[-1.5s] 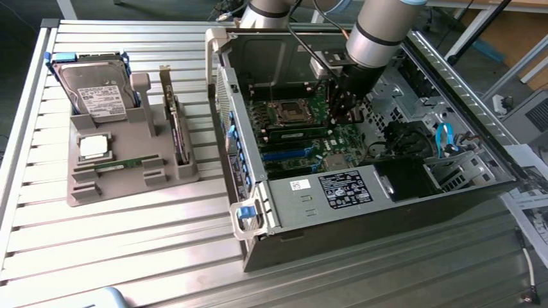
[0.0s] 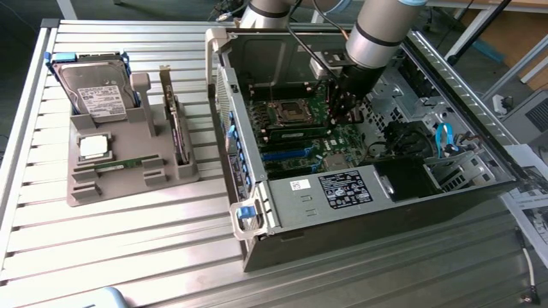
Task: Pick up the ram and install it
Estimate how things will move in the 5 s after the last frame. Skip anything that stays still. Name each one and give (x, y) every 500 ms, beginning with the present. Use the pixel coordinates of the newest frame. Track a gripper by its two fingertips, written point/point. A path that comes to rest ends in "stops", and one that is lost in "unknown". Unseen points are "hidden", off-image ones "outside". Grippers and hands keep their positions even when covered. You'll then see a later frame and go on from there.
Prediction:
black robot gripper: (330, 127)/(334, 127) (331, 125)/(334, 125) (331, 123)/(334, 123) (331, 122)/(335, 122) (331, 121)/(335, 121) (330, 120)/(333, 120) (327, 120)/(331, 120) (324, 121)/(328, 121) (321, 121)/(324, 121) (316, 121)/(320, 121) (311, 122)/(315, 122)

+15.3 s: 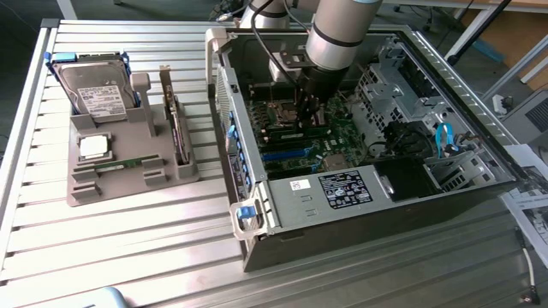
black robot gripper: (298, 131)/(301, 131) (298, 130)/(302, 130) (299, 129)/(302, 129) (299, 128)/(302, 128) (293, 128)/(297, 128) (288, 128)/(291, 128) (282, 128)/(286, 128) (277, 128)/(280, 128) stops

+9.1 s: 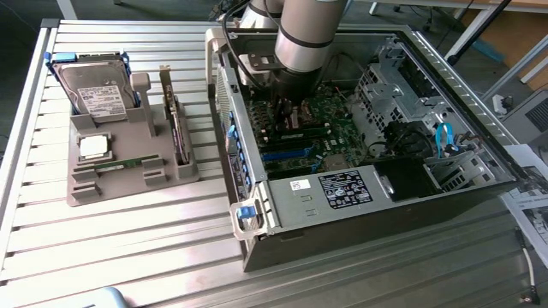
black robot gripper: (273, 133)/(277, 133) (273, 133)/(277, 133) (273, 133)/(277, 133) (273, 133)/(277, 133) (273, 133)/(277, 133) (273, 133)/(277, 133) (274, 133)/(277, 133) (274, 131)/(278, 131) (276, 127)/(279, 127) (277, 123)/(281, 123) (278, 119)/(282, 119)

